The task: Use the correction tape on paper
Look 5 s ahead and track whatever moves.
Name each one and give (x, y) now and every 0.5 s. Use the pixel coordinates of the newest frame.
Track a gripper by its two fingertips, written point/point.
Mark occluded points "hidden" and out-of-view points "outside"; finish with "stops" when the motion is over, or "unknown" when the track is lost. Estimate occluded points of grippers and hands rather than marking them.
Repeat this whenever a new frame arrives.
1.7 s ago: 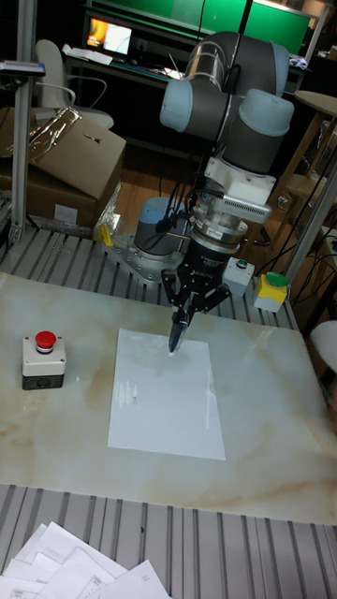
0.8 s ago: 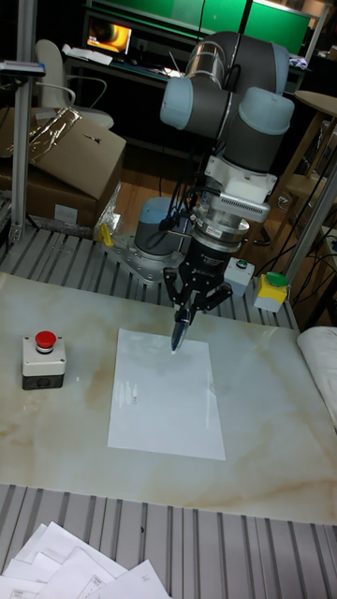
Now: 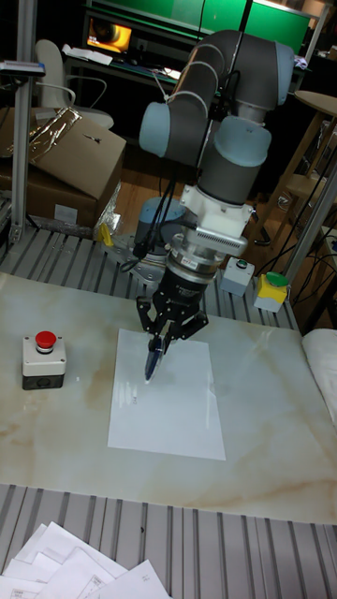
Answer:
blue correction tape dispenser: (154, 359) (157, 355) (160, 350) (162, 346) (155, 360) (148, 374) (143, 383) (142, 384) (141, 384) (141, 382) (141, 381)
black two-finger gripper: (150, 350)/(164, 354) (152, 345)/(167, 350) (155, 341)/(170, 346) (158, 337)/(172, 342) (151, 352)/(166, 356) (144, 366)/(159, 370) (140, 375)/(155, 378) (138, 375)/(153, 378) (137, 375)/(152, 378) (137, 373)/(151, 377) (136, 371)/(151, 374)

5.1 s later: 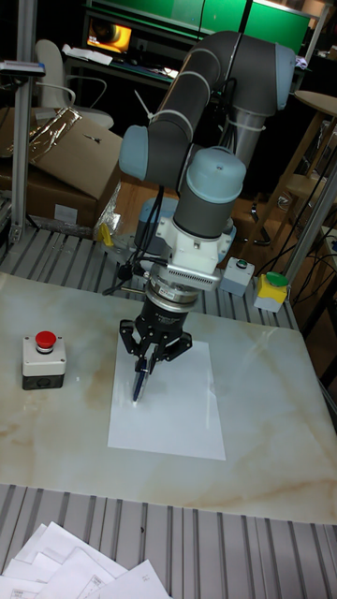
blue correction tape dispenser: (141, 381) (140, 379) (140, 377) (140, 376) (140, 375) (139, 373) (139, 371) (141, 371) (142, 374) (141, 377) (141, 379)
black two-finger gripper: (136, 371)/(151, 374) (136, 369)/(150, 372) (136, 368)/(150, 371) (135, 367)/(150, 369) (135, 366)/(150, 369) (135, 364)/(149, 367) (135, 361)/(149, 365) (136, 362)/(150, 365) (138, 364)/(152, 367) (137, 367)/(151, 370) (136, 370)/(151, 373)

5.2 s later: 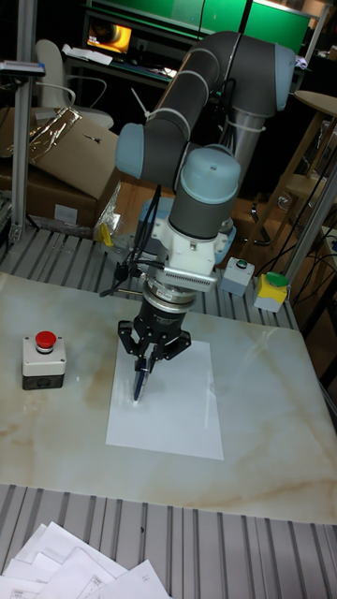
blue correction tape dispenser: (141, 380) (140, 379) (140, 378) (140, 377) (140, 376) (140, 374) (140, 373) (140, 372) (140, 371) (140, 370) (140, 368)
black two-finger gripper: (136, 371)/(151, 373) (136, 369)/(150, 372) (135, 368)/(150, 371) (135, 367)/(150, 370) (135, 366)/(150, 369) (135, 365)/(150, 367) (135, 364)/(150, 367) (135, 363)/(150, 366) (135, 362)/(150, 364) stops

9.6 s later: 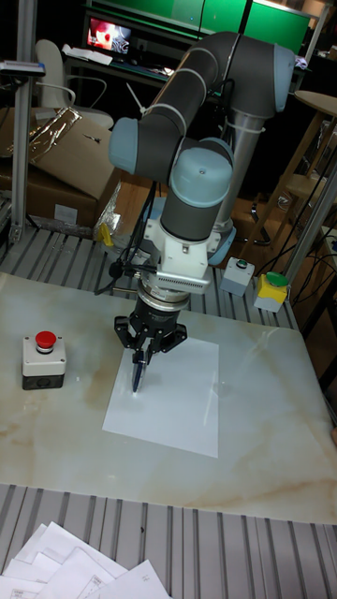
blue correction tape dispenser: (138, 372) (138, 371) (138, 370) (139, 369) (139, 368) (139, 367) (139, 366) (139, 364) (139, 362) (139, 360) (142, 365)
black two-finger gripper: (134, 363)/(148, 365) (134, 361)/(148, 364) (133, 360)/(148, 362) (133, 360)/(148, 362) (134, 359)/(148, 361) (134, 358)/(148, 360) (134, 357)/(148, 359) (134, 356)/(148, 358) (134, 353)/(148, 355) (134, 352)/(148, 354) (137, 355)/(152, 357)

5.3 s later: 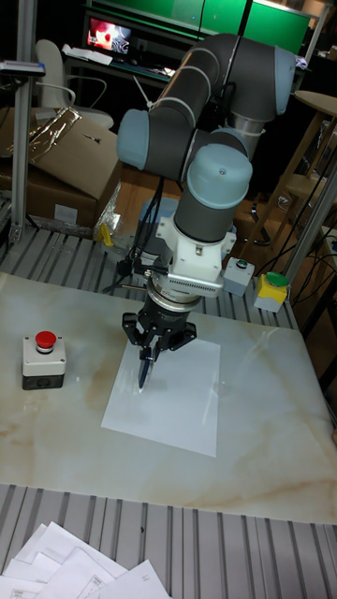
blue correction tape dispenser: (145, 369) (143, 370) (140, 371) (138, 372) (138, 370) (138, 368) (141, 368) (144, 368) (157, 379) (165, 389) (161, 394)
black two-finger gripper: (141, 359)/(155, 362) (138, 360)/(152, 363) (135, 362)/(150, 364) (133, 362)/(148, 364) (133, 360)/(147, 362) (133, 358)/(147, 361) (136, 358)/(150, 361) (138, 358)/(153, 361) (147, 370)/(165, 372) (152, 378)/(175, 380) (149, 378)/(176, 380)

